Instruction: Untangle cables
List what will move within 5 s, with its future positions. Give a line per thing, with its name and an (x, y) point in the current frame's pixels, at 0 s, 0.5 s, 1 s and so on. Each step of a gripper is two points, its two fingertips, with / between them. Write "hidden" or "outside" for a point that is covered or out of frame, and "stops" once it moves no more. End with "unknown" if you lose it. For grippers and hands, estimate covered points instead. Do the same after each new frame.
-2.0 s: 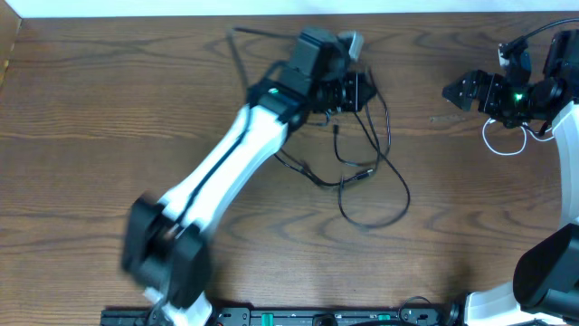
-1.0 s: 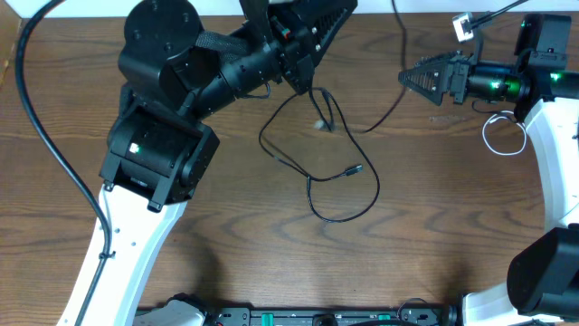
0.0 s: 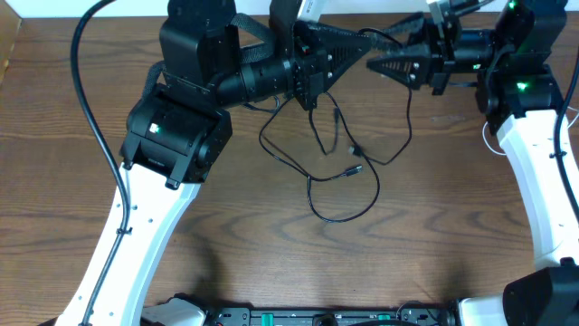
black cable: (371, 115) (366, 120) (514, 53) (547, 118) (546, 127) (545, 137) (544, 143) stops
white cable: (530, 125) (530, 125) (530, 125) (532, 134) (531, 136) stops
robot's left gripper: (366, 41)/(367, 42) (362, 38)/(371, 46) (360, 37)/(373, 49) (359, 38)/(373, 50) (359, 38)/(373, 50) (355, 37)/(373, 51) (239, 63)/(262, 61) (173, 65)/(199, 55) stops
robot's right gripper: (367, 62)/(366, 47) (384, 22)/(384, 22) outside outside outside (577, 73)/outside (419, 76)/(458, 81) (321, 142)/(353, 128) (293, 181)/(317, 167) (297, 184)/(316, 173) (300, 183)/(314, 175)

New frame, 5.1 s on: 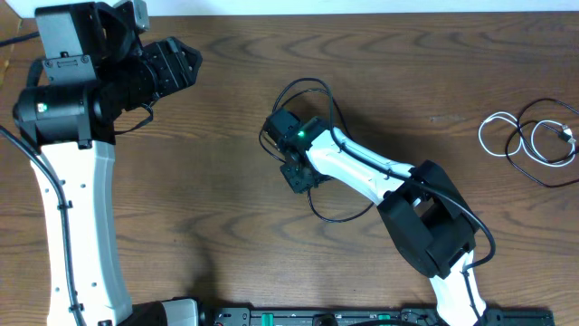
black USB cable: (320, 157) (321, 158) (326, 158) (334, 156) (337, 155) (337, 155) (337, 155) (337, 155) (356, 132) (405, 75) (517, 56)
robot's right gripper: (301, 183)/(313, 176) (306, 187)/(316, 181) (308, 187)/(316, 182) (314, 186)/(314, 186) (328, 126)/(328, 126) (324, 96)/(349, 89) (276, 118)/(296, 115) (274, 137)/(287, 136) (295, 109)/(295, 109) outside outside

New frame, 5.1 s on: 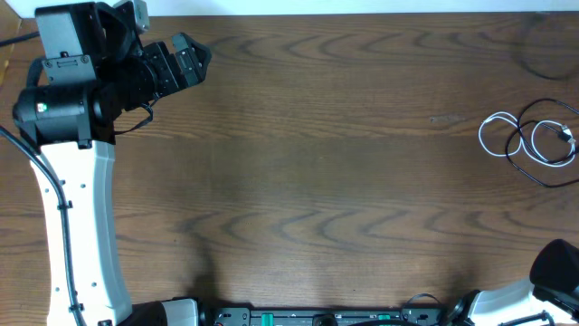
black USB cable: (544, 54) (562, 112) (558, 154) stops
robot's right gripper: outside outside (510, 55)/(557, 69) (507, 60)/(557, 81) (530, 123)/outside (515, 154)/outside (459, 164)/(522, 160) (436, 172)/(491, 166) (426, 184)/(477, 179) stops

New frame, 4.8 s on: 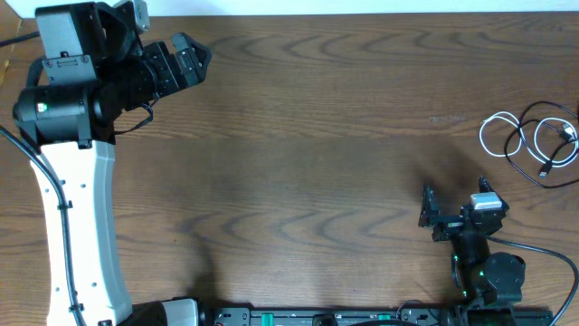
robot's left gripper: (165, 70)/(208, 55) (149, 74)/(197, 58) (142, 107)/(196, 104) (161, 157)/(210, 157) (167, 183)/(214, 182) stops

